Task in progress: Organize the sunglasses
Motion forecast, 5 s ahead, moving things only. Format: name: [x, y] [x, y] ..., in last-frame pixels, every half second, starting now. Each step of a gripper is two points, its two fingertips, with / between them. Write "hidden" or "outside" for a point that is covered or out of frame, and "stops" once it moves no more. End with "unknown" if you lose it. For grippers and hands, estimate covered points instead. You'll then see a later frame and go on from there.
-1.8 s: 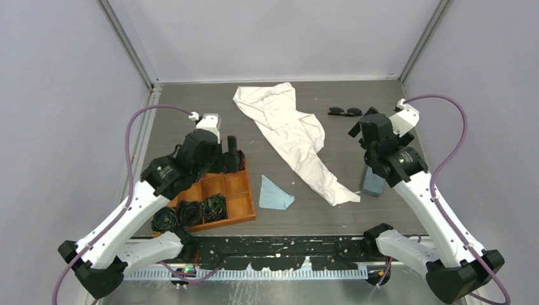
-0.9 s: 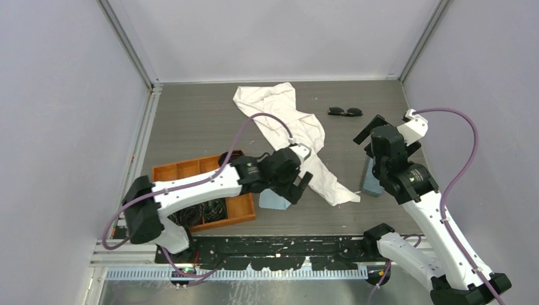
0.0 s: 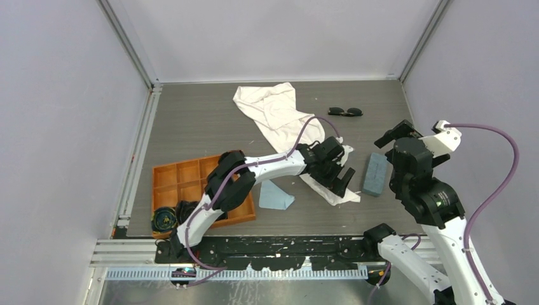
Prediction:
white towel: [292, 137] [276, 123] [262, 111] stops
grey-blue glasses case with green lining: [376, 174] [376, 174] [376, 174] [376, 174] [373, 173] [349, 164] [328, 160] stops
robot's left gripper: [326, 183]/[343, 195] [290, 151]/[309, 155] [246, 137]/[265, 135] [271, 127]/[293, 132] [280, 148]/[301, 153] [281, 153]/[301, 157] [278, 154]/[300, 157] [304, 152]/[326, 160] [299, 158]/[320, 168] [274, 151]/[296, 155] [273, 155]/[295, 159]
robot's right gripper: [388, 131]/[412, 150] [371, 133]/[396, 150] [373, 147]/[392, 165] [373, 156]/[391, 174] [366, 165]/[383, 181] [339, 166]/[356, 177] [313, 164]/[334, 173] [367, 143]/[385, 161] [358, 150]/[377, 167] [318, 158]/[339, 169] [318, 156]/[333, 164]

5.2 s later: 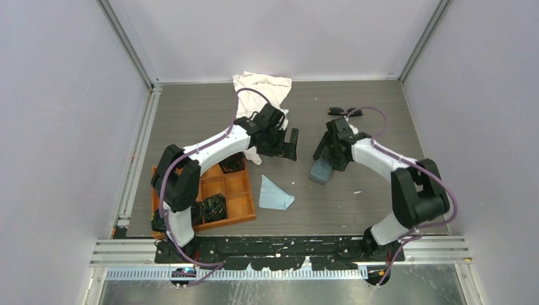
grey-blue glasses case with green lining: [324, 163] [318, 155] [312, 147] [306, 139] [305, 140] [305, 141] [302, 136] [299, 133] [294, 128] stops
robot's left gripper: [273, 155]/[295, 158] [266, 145]/[280, 138] [286, 132]/[287, 120] [299, 138]/[298, 127] [303, 141]/[303, 130] [304, 139]/[304, 131] [298, 134]/[296, 125] [293, 130]/[291, 122] [286, 126]/[284, 118] [282, 121]/[280, 115] [283, 125]/[282, 120]
robot's right gripper: [316, 159]/[331, 167] [303, 142]/[310, 150] [305, 139]/[307, 146] [305, 138]/[307, 145] [304, 139]/[305, 146] [304, 140]/[305, 147] [304, 133]/[300, 142] [304, 128]/[298, 138] [307, 125]/[300, 138] [307, 126]/[301, 141] [305, 129]/[308, 140]

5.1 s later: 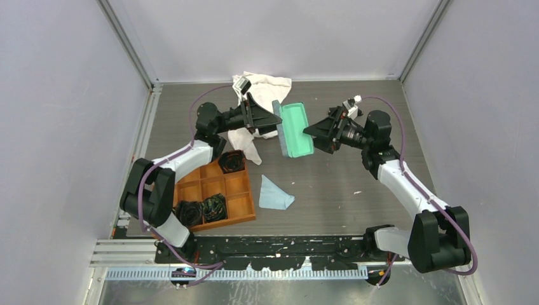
grey-blue glasses case with green lining: [293, 130] [292, 131] [294, 132] [316, 142] [346, 158] [357, 169] stops
robot's left gripper: [283, 125]/[282, 120] [284, 127]/[283, 121] [285, 129]/[283, 122] [282, 131]/[280, 120] [266, 135]/[275, 126] [266, 145]/[278, 137] [266, 151]/[280, 144] [266, 163]/[286, 160] [253, 163]/[274, 162] [247, 158]/[266, 155] [250, 159]/[268, 156]
robot's right gripper: [304, 131]/[307, 141] [300, 139]/[303, 144] [303, 140]/[303, 141] [317, 140]/[319, 142] [360, 159]/[364, 161] [361, 165]/[374, 173] [364, 151]/[381, 161] [323, 153]/[340, 157] [289, 179]/[300, 181] [287, 200]/[292, 200] [295, 187]/[295, 187]

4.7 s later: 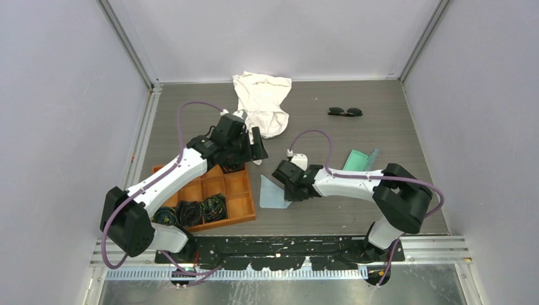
light blue cleaning cloth: [274, 195] [274, 195] [274, 195] [276, 193] [285, 186] [294, 181] [295, 181] [294, 181] [293, 180] [299, 180] [304, 181]
robot's left gripper: [248, 159]/[267, 155] [250, 160]/[268, 157] [234, 159]/[255, 154] [233, 161]/[254, 156] [238, 164]/[259, 160] [260, 178]/[283, 179] [267, 180]/[284, 180] [268, 182]/[285, 182] [265, 175]/[280, 174] [267, 179]/[283, 179] [277, 185]/[292, 185]
robot's right gripper: [290, 197]/[290, 197] [294, 184]/[297, 184] [285, 199]/[293, 198] [290, 194]/[290, 194] [296, 175]/[296, 175] [320, 178]/[327, 179] [309, 190]/[319, 193] [310, 191]/[310, 191] [294, 166]/[294, 166] [316, 188]/[316, 188] [324, 181]/[324, 181]

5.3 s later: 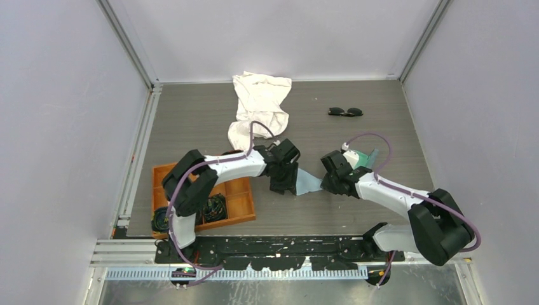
light blue cleaning cloth: [307, 182] [307, 182] [308, 183] [308, 183] [305, 178] [300, 160] [301, 165] [311, 185] [312, 185] stops
robot's left gripper: [285, 193]/[296, 193] [292, 190]/[301, 189] [296, 190]/[302, 189] [299, 188]/[300, 188] [293, 186]/[294, 186] [294, 139]/[295, 139] [285, 172]/[286, 172] [281, 176]/[292, 178] [289, 189]/[298, 189] [297, 197]/[303, 197] [302, 192]/[303, 192]
robot's right gripper: [325, 186]/[325, 186] [325, 186]/[325, 186] [325, 186]/[325, 186] [325, 186]/[325, 186] [323, 184]/[323, 184] [317, 144]/[317, 144] [321, 170]/[321, 170] [322, 181]/[333, 185] [321, 185]/[329, 188] [324, 184]/[331, 187] [325, 184]/[333, 187]

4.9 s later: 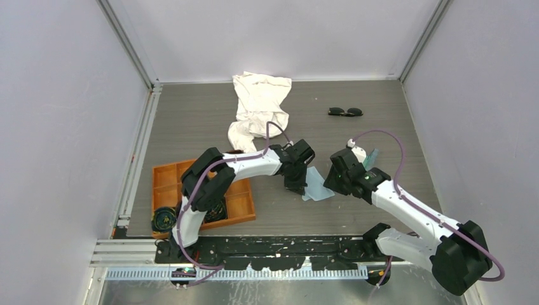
light blue cleaning cloth: [316, 185] [307, 187] [298, 189] stops
robot's left gripper: [302, 192]/[303, 192] [285, 195]/[286, 195] [277, 193]/[282, 194] [286, 194]/[290, 193] [283, 197]/[286, 196] [283, 197]/[286, 196] [281, 178]/[285, 177] [273, 175]/[279, 175] [277, 173]/[282, 173] [281, 174]/[282, 174] [282, 174]/[283, 174]
robot's right gripper: [325, 183]/[333, 186] [321, 185]/[327, 187] [314, 183]/[317, 184] [304, 183]/[305, 183] [307, 178]/[308, 178] [316, 173]/[317, 174] [317, 172]/[323, 174] [314, 167]/[330, 171] [314, 168]/[330, 172] [314, 168]/[330, 172] [316, 175]/[325, 177]

